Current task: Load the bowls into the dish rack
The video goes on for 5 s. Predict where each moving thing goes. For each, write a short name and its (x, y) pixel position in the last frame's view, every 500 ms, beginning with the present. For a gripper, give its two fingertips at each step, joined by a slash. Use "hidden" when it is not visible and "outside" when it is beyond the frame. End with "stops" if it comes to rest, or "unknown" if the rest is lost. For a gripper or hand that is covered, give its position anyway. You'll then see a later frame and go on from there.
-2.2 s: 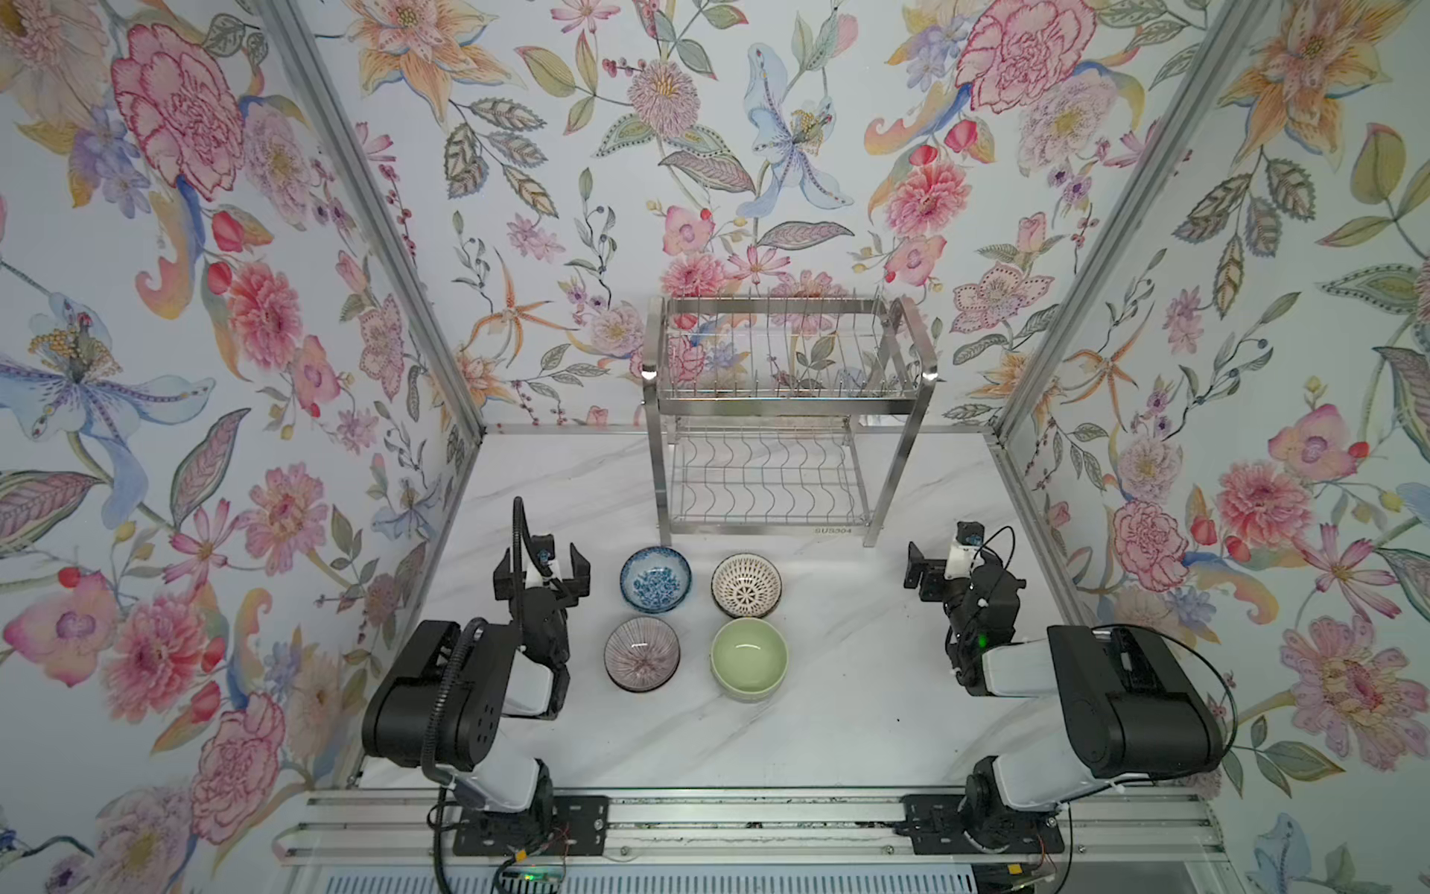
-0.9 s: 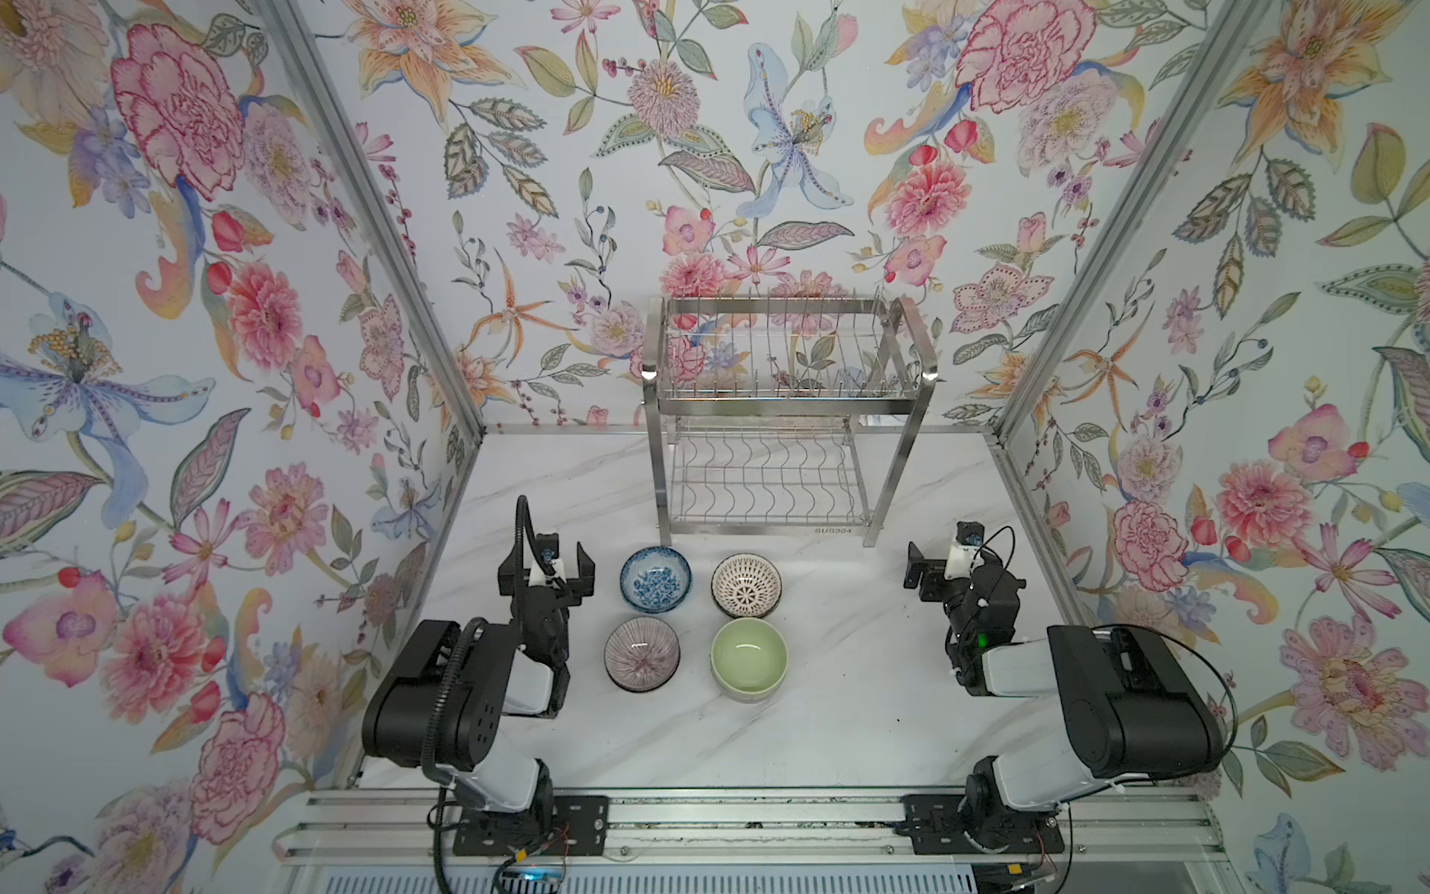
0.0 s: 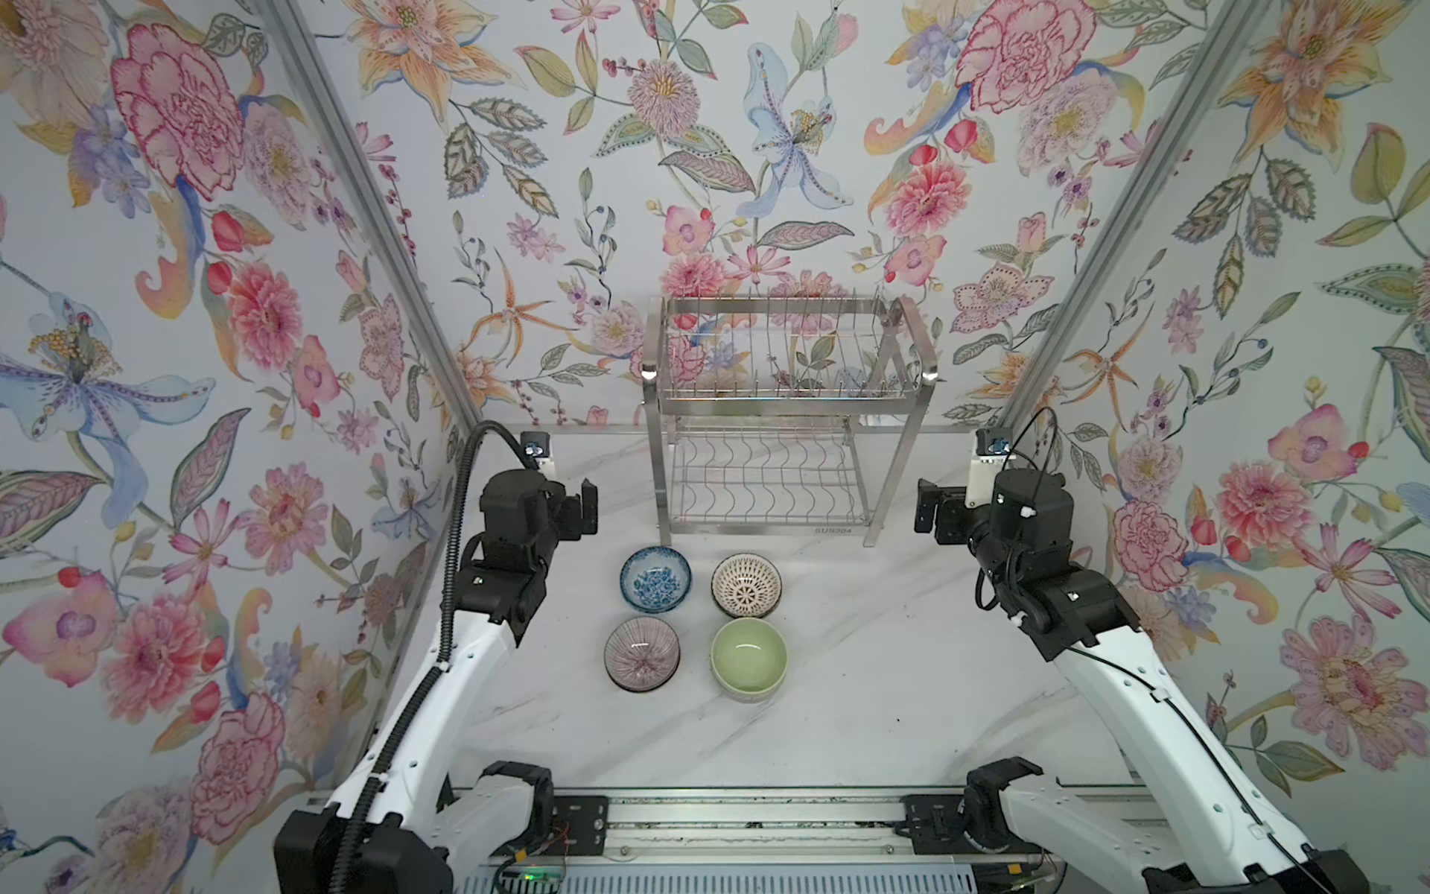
blue floral bowl: (655, 579) (655, 579) (655, 579) (655, 579) (656, 579) (659, 578) (656, 571) (656, 548) (710, 532) (744, 519) (771, 507)
robot's left gripper: (521, 482)/(588, 485) (564, 548)/(623, 555) (589, 564)/(639, 568) (617, 571)/(634, 573) (621, 574)/(632, 575) (627, 568)/(630, 568) (625, 564)/(628, 564) (622, 539)/(625, 539) (680, 515)/(684, 516) (732, 492)/(735, 493) (738, 486)/(741, 488)
robot's right gripper: (922, 483)/(993, 482) (925, 512)/(996, 509) (928, 513)/(1000, 510) (930, 513)/(1001, 510) (932, 512)/(1004, 510) (938, 515)/(1010, 514) (942, 519)/(1014, 519) (937, 519)/(1008, 518) (855, 510)/(916, 500) (783, 510)/(837, 501) (792, 500)/(830, 498)

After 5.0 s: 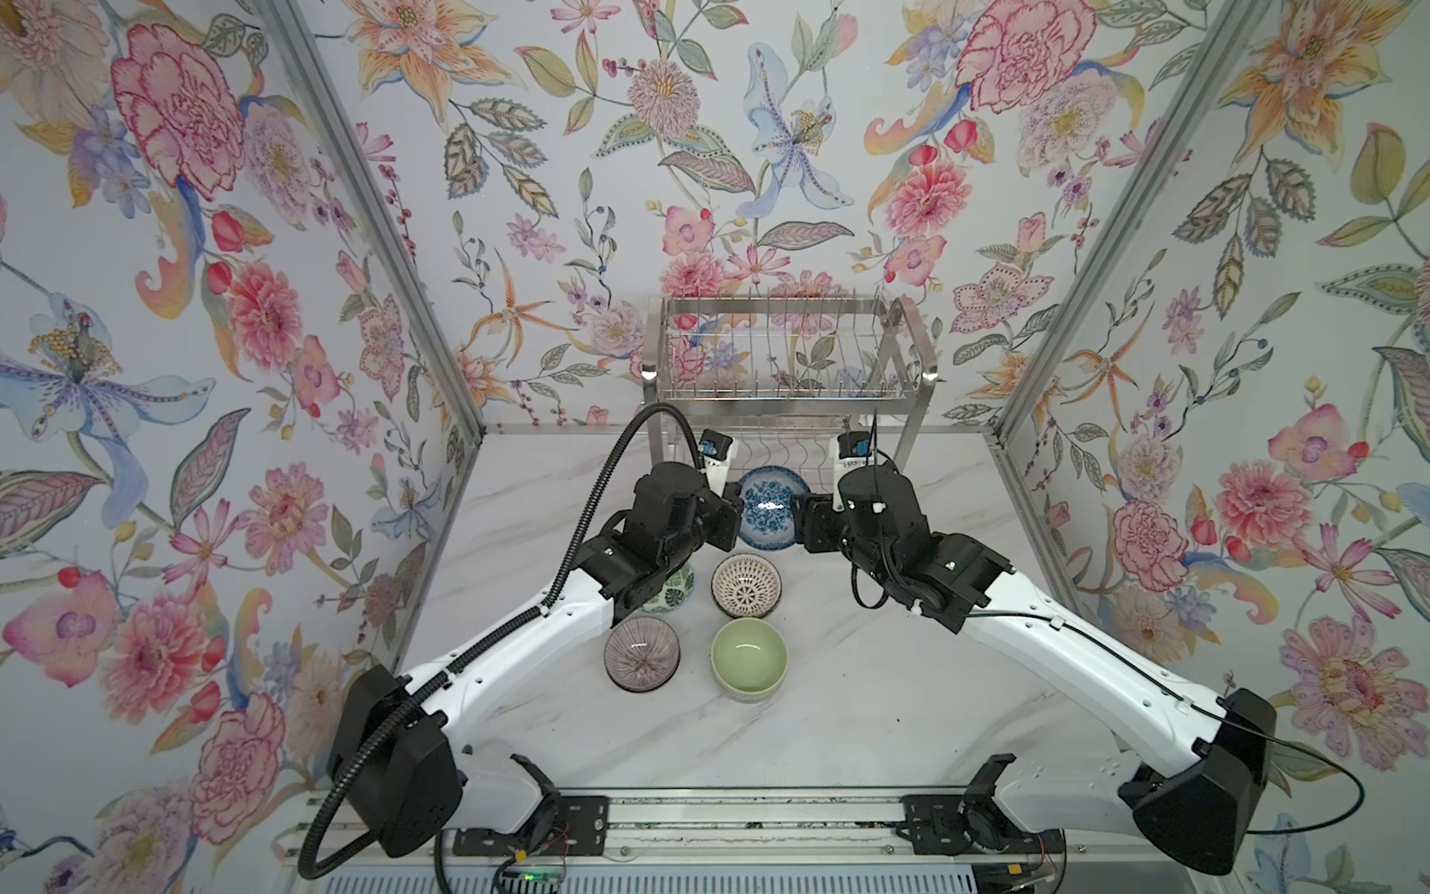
blue floral bowl: (771, 507) (774, 504) (778, 501) (784, 503) (800, 523) (817, 529) (817, 503) (825, 473) (829, 454) (827, 444) (832, 442)
robot's left gripper: (738, 487)/(741, 489) (740, 484)/(744, 486) (744, 480)/(748, 481) (749, 479)/(752, 481) (648, 452)/(713, 474) (556, 480)/(624, 488) (563, 484)/(629, 493) stops
robot's right gripper: (792, 499)/(831, 497) (801, 495)/(822, 495) (805, 501)/(812, 501) (812, 498)/(815, 498) (839, 508)/(842, 508) (846, 496)/(848, 494) (824, 467)/(825, 465) (825, 445)/(826, 443) (828, 433)/(828, 431) (827, 421)/(828, 420) (834, 417)/(835, 415)

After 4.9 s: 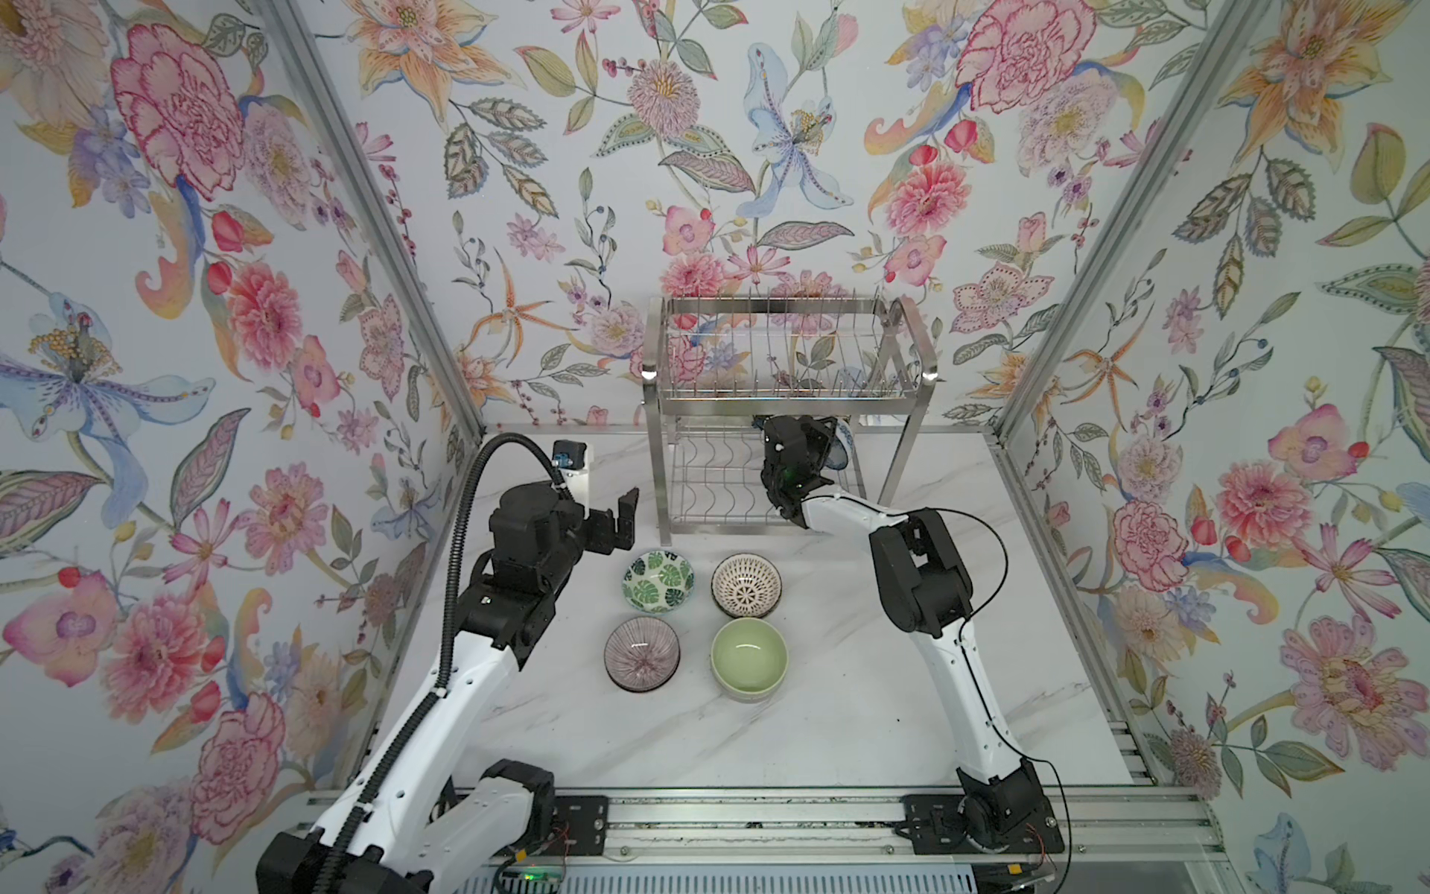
robot's left gripper: (573, 480)/(636, 492) (576, 479)/(639, 492) (578, 480)/(640, 493) (578, 480)/(640, 493) (581, 481)/(642, 494) (581, 480)/(643, 494) (579, 480)/(641, 494) (579, 490)/(641, 503) (582, 501)/(644, 513) (643, 526)/(699, 546) (679, 552)/(732, 574)
robot's right gripper: (833, 421)/(833, 419) (840, 416)/(841, 415) (842, 415)/(843, 413) (834, 420)/(836, 416) (832, 425)/(834, 418) (832, 429)/(838, 414) (811, 432)/(828, 395) (782, 468)/(802, 427) (770, 502)/(803, 460) (830, 501)/(896, 475) (868, 516)/(936, 503)

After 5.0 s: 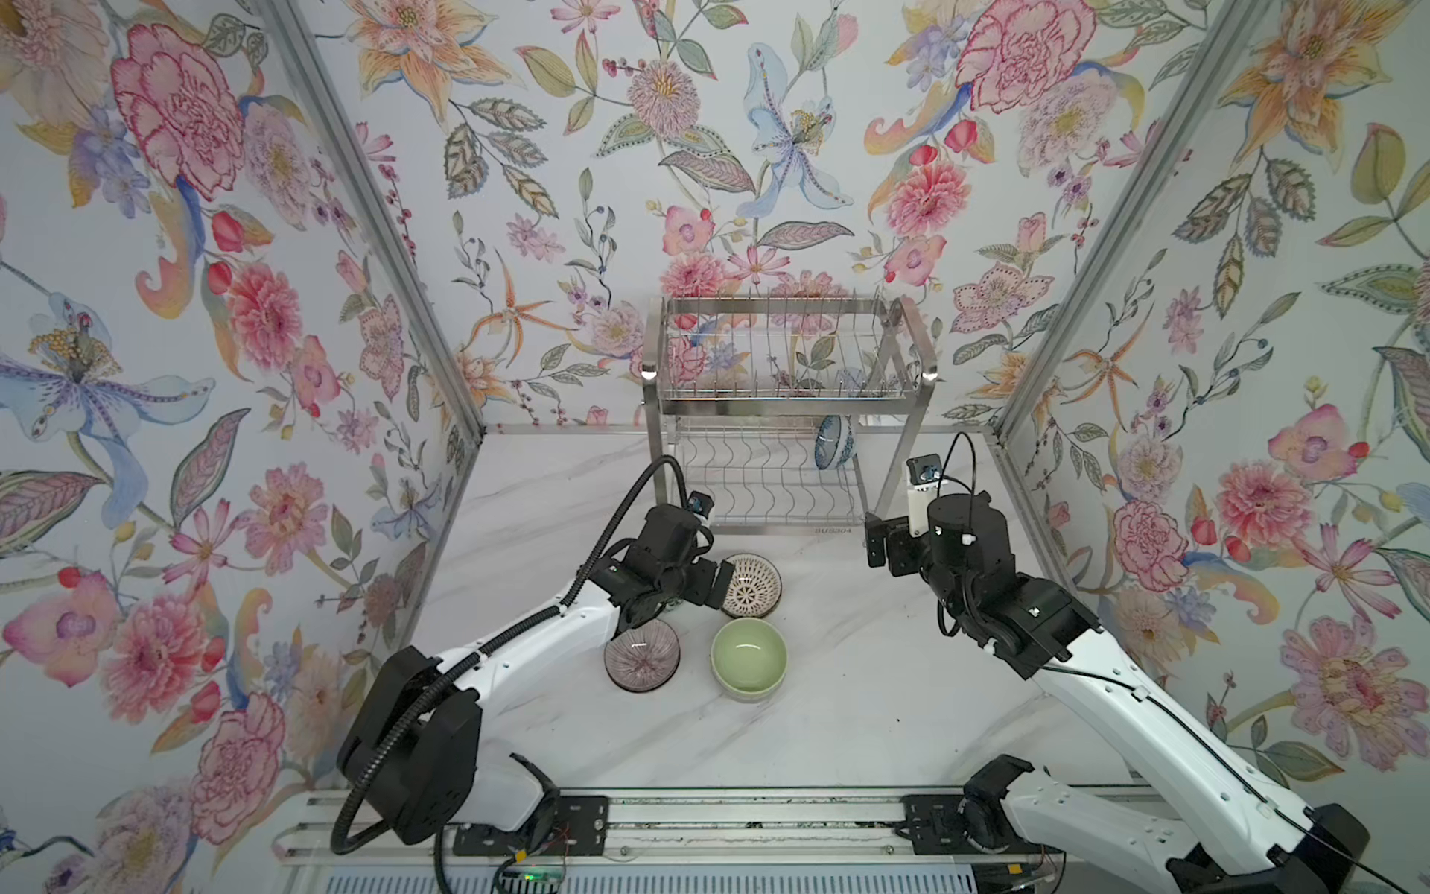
robot's left gripper: (679, 552)/(732, 574) (702, 564)/(726, 574) (715, 561)/(728, 566) (718, 568)/(725, 571) (724, 559)/(727, 561) stops

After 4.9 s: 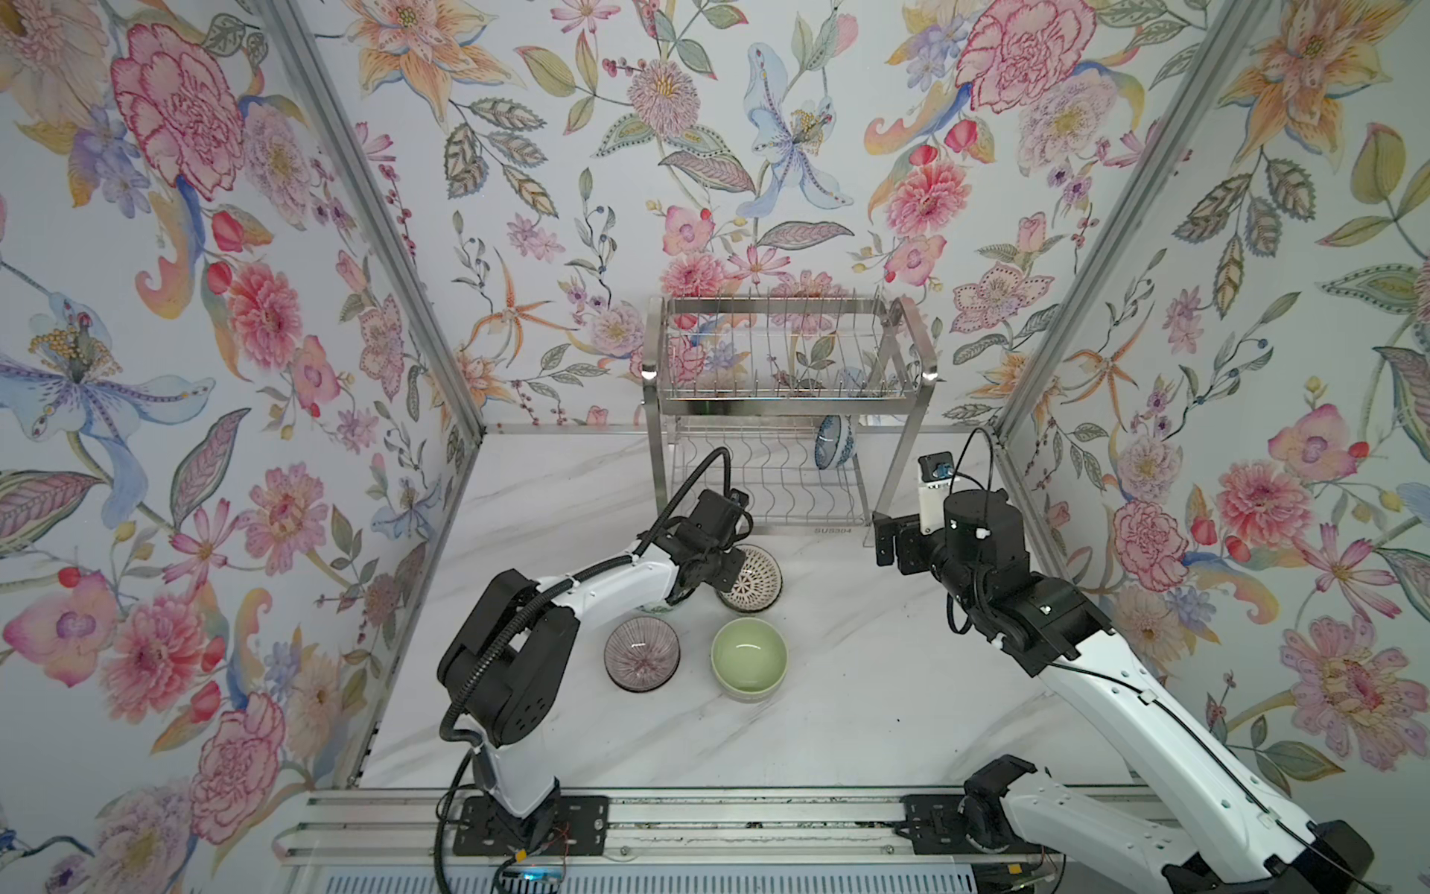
white bowl with brown pattern: (746, 577) (744, 543) (756, 523) (777, 513) (782, 515) (783, 510) (784, 507) (785, 510) (799, 521) (813, 526) (814, 505)
robot's left gripper: (723, 558)/(726, 559) (716, 524)/(720, 526) (721, 510)/(725, 511) (748, 501)/(752, 502) (753, 502)/(756, 503) (754, 495)/(757, 496) (753, 493)/(757, 494) (753, 494)/(757, 495) (702, 475)/(764, 497) (564, 479)/(634, 486) (545, 490)/(611, 494)
robot's right gripper: (876, 516)/(942, 503) (874, 516)/(940, 503) (840, 511)/(900, 497) (792, 500)/(849, 492) (805, 498)/(839, 496) (807, 502)/(824, 501) (814, 504)/(819, 504) (815, 506)/(818, 506) (831, 513)/(835, 512) (842, 504)/(845, 502) (808, 470)/(810, 467)

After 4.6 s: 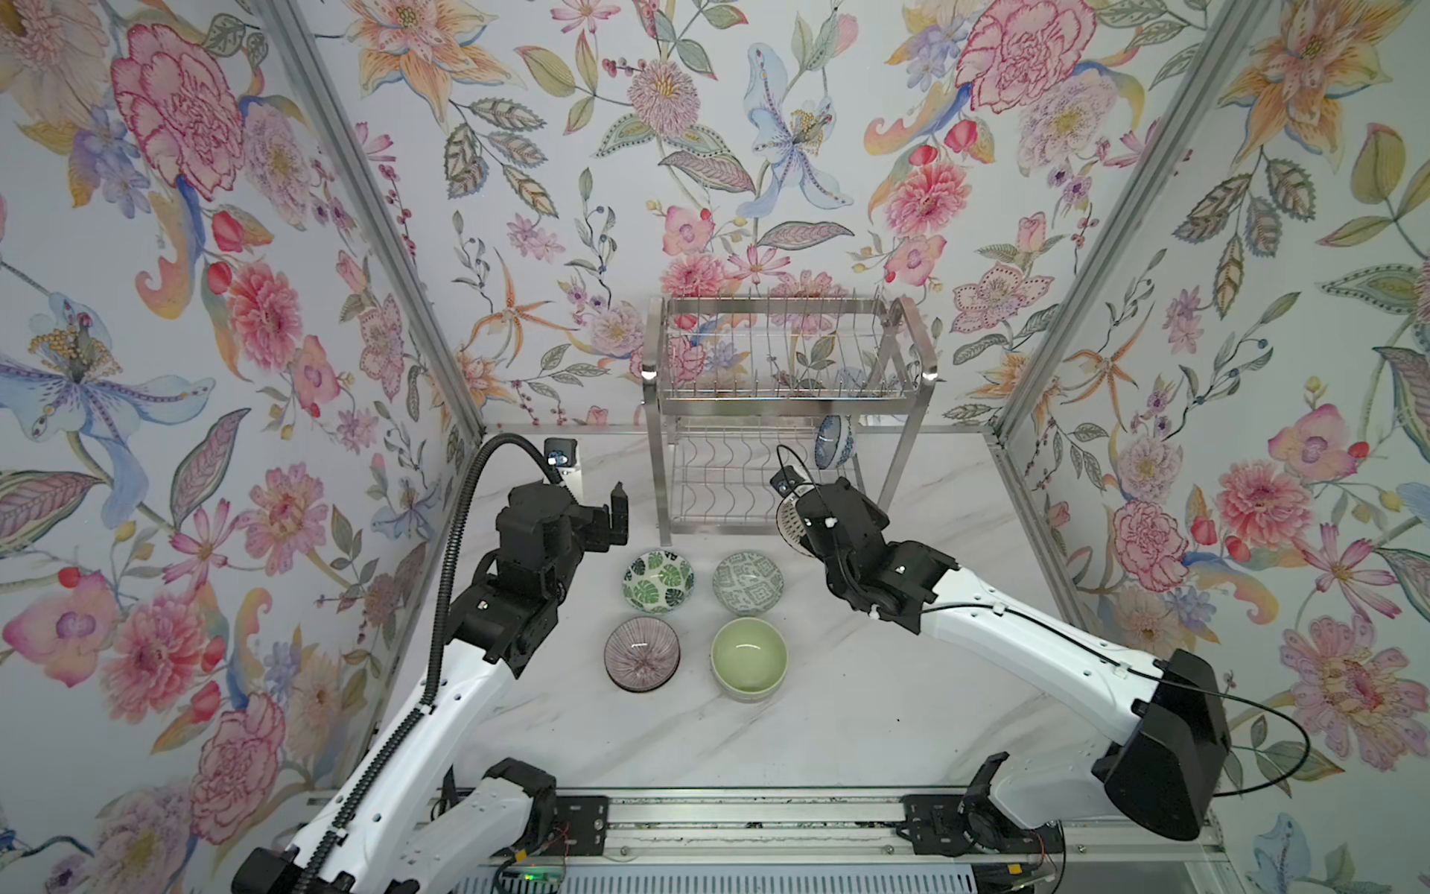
white bowl with brown pattern: (811, 521) (814, 502) (817, 482) (825, 467) (847, 465) (845, 474) stops
robot's right gripper: (836, 498)/(839, 496) (807, 463)/(808, 460) (813, 443)/(814, 441) (824, 440)/(825, 437) (846, 443)/(847, 441) (846, 453)/(847, 451) (847, 458)/(848, 456) (849, 460)/(850, 458) (848, 462)/(849, 459) (847, 469)/(849, 461) (840, 474)/(849, 450)

